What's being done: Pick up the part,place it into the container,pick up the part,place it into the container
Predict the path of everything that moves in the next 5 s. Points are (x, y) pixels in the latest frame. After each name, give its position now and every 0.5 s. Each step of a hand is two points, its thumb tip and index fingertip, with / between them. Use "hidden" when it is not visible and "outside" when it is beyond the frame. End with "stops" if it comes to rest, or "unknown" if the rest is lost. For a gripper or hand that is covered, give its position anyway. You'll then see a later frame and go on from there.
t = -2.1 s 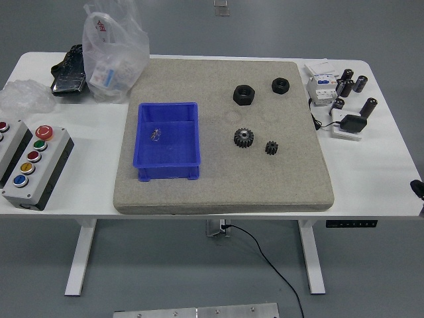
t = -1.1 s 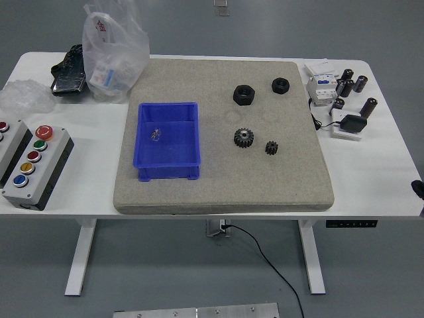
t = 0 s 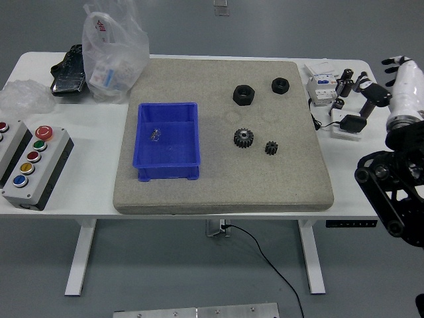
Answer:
white five-fingered robot hand: (362, 76)/(382, 62) (267, 120)/(278, 99) (256, 151)/(265, 129) (262, 151)/(272, 128) (264, 151)/(274, 131) (268, 153)/(273, 138) (270, 151)/(273, 138) (269, 154)/(272, 139) (269, 155)/(272, 140) (269, 155)/(272, 141) (271, 151)/(274, 136)

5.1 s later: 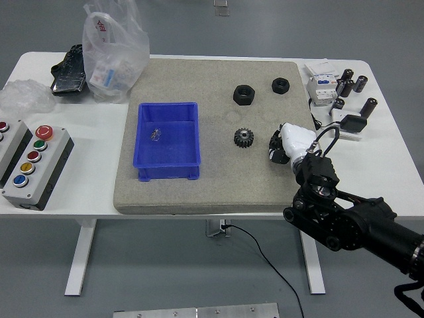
small black gear: (275, 143) (275, 125) (266, 112) (243, 102) (214, 91) (183, 109) (173, 125) (178, 135) (181, 140) (179, 141) (184, 154)
white five-fingered robot hand: (271, 150)/(275, 135) (270, 132)/(275, 118) (261, 118)/(267, 105) (239, 109)/(244, 95) (210, 100)/(215, 83) (180, 117)/(183, 101) (171, 134)/(170, 116) (178, 145)/(176, 127) (180, 149)/(178, 131) (178, 150)/(177, 132) (173, 149)/(177, 126)

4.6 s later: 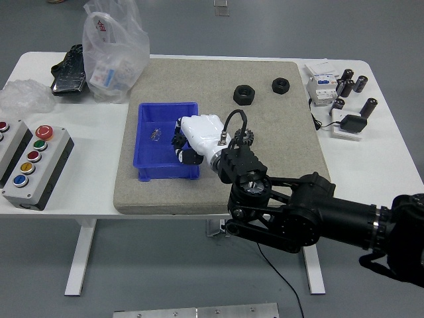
small black gear: (179, 141) (185, 157) stops
white five-fingered robot hand: (178, 150)/(177, 133) (172, 148)/(177, 124) (229, 100)/(241, 77) (250, 102)/(264, 83) (245, 117)/(258, 98) (239, 131)/(251, 112) (238, 142)/(249, 123) (241, 147)/(252, 128) (242, 146)/(254, 127) (240, 145)/(252, 128) (241, 147)/(251, 130)

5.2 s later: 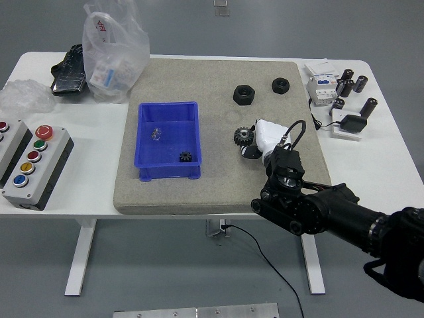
large black gear: (244, 136) (248, 134) (256, 121) (245, 116) (229, 121) (226, 123) (226, 123) (226, 123) (226, 123) (226, 123) (227, 127)
white five-fingered robot hand: (242, 147)/(252, 130) (249, 145)/(255, 125) (257, 132)/(261, 111) (242, 119)/(247, 101) (217, 105)/(220, 95) (239, 115)/(249, 91) (235, 127)/(248, 94) (231, 129)/(245, 103) (228, 124)/(245, 96) (234, 118)/(253, 91) (233, 122)/(251, 92)

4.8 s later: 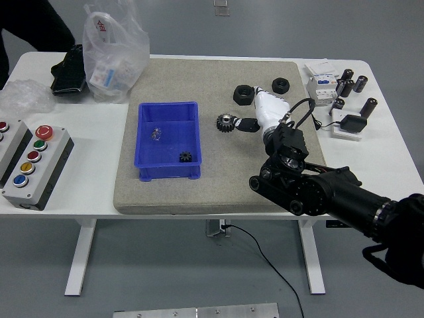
large black gear: (226, 123) (228, 133) (231, 142) (232, 145) (232, 145) (232, 145) (232, 145) (232, 146) (235, 136) (233, 112) (205, 98)
white five-fingered robot hand: (234, 119)/(252, 90) (232, 127)/(249, 95) (243, 127)/(261, 94) (253, 123)/(273, 91) (235, 135)/(251, 101) (222, 148)/(236, 113) (218, 154)/(232, 125) (222, 156)/(232, 136) (228, 145)/(237, 125) (226, 123)/(235, 100) (199, 111)/(208, 85)
human hand: outside outside (230, 101)/(230, 106) (237, 61)/(231, 68) outside outside outside outside outside outside outside

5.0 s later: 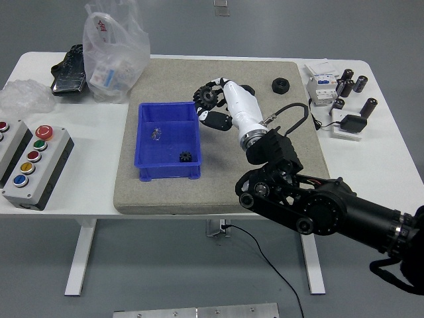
large black gear: (205, 98) (183, 121) (171, 129) (167, 140) (167, 146) (170, 145) (172, 144) (173, 142) (173, 144) (169, 157) (168, 163)
white five-fingered robot hand: (199, 111)/(208, 85) (178, 133)/(185, 108) (167, 143)/(170, 116) (163, 153)/(165, 127) (164, 158)/(164, 132) (167, 158)/(167, 132) (169, 156)/(169, 131) (170, 155)/(171, 129) (172, 153)/(172, 128) (174, 148)/(172, 121) (183, 128)/(183, 98)

